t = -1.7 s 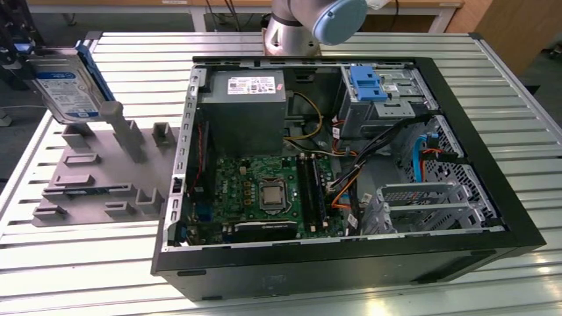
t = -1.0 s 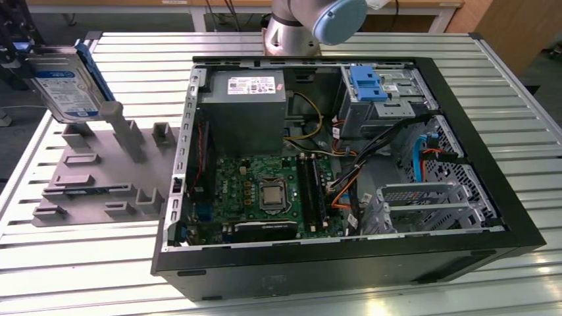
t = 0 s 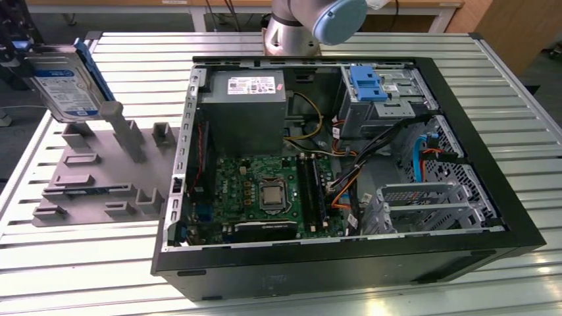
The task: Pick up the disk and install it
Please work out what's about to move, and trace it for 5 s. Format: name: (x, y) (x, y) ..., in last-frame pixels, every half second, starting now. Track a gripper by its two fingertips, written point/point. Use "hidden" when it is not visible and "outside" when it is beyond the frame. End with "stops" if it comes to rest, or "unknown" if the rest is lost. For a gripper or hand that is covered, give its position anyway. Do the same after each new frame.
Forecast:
hard disk in blue caddy: (69, 83) (69, 83) (68, 82) (68, 82) (67, 81) (67, 80) (66, 79) (66, 78) (65, 76) (63, 73) (60, 68)
gripper: (38, 66)/(31, 77) (38, 65)/(31, 76) (37, 65)/(30, 76) (36, 63)/(29, 75) (36, 63)/(29, 74) (35, 62)/(28, 73) (35, 61)/(28, 73) (34, 61)/(27, 72) (33, 59)/(26, 70) (31, 56)/(23, 67) (26, 50)/(18, 61)

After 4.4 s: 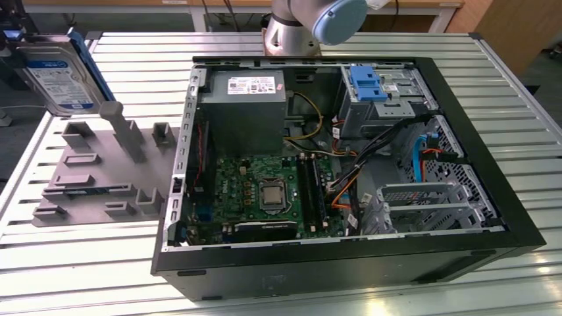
hard disk in blue caddy: (64, 75) (61, 69) (58, 63) (55, 58) (52, 52) (47, 45) (42, 37) (37, 29) (32, 21) (26, 13) (21, 6)
gripper: (31, 57)/(24, 68) (27, 51)/(19, 62) (23, 46)/(15, 57) (18, 39)/(10, 50) (12, 31)/(3, 42) (5, 22)/outside outside outside outside outside outside

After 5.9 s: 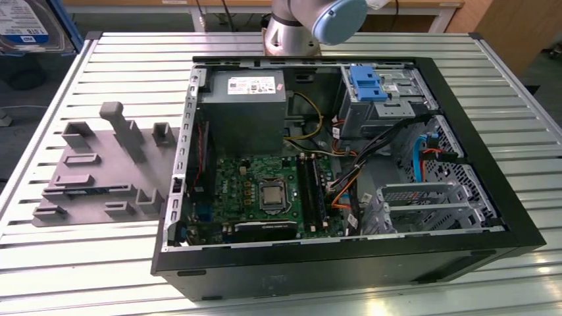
hard disk in blue caddy: (18, 2) (21, 2) (28, 2) (37, 2) (47, 2) (57, 2) (68, 2) (76, 2) stops

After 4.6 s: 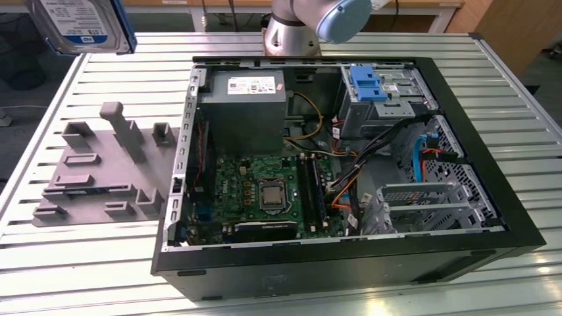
hard disk in blue caddy: (80, 2) (78, 4) (78, 7) (80, 8) (83, 9) (87, 9) (92, 9) (97, 9) (101, 9) (106, 9) (111, 9)

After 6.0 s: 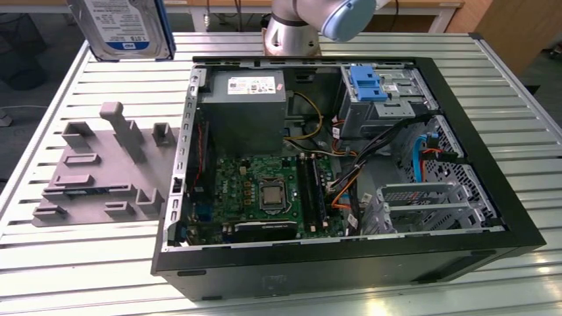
hard disk in blue caddy: (122, 9) (128, 9) (134, 9) (138, 9) (143, 9) (148, 9) (157, 9) (167, 9) (176, 8) (186, 8) (195, 8)

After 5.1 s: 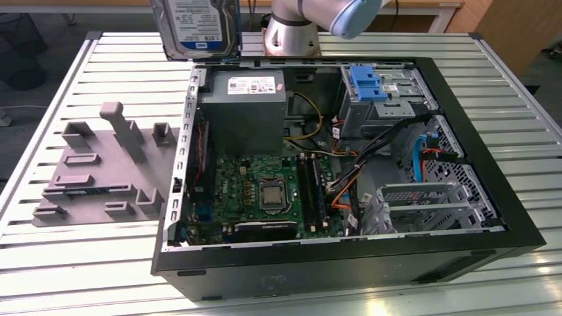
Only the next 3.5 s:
hard disk in blue caddy: (197, 8) (205, 8) (211, 8) (215, 8) (215, 13) (214, 17) (220, 18) (225, 18)

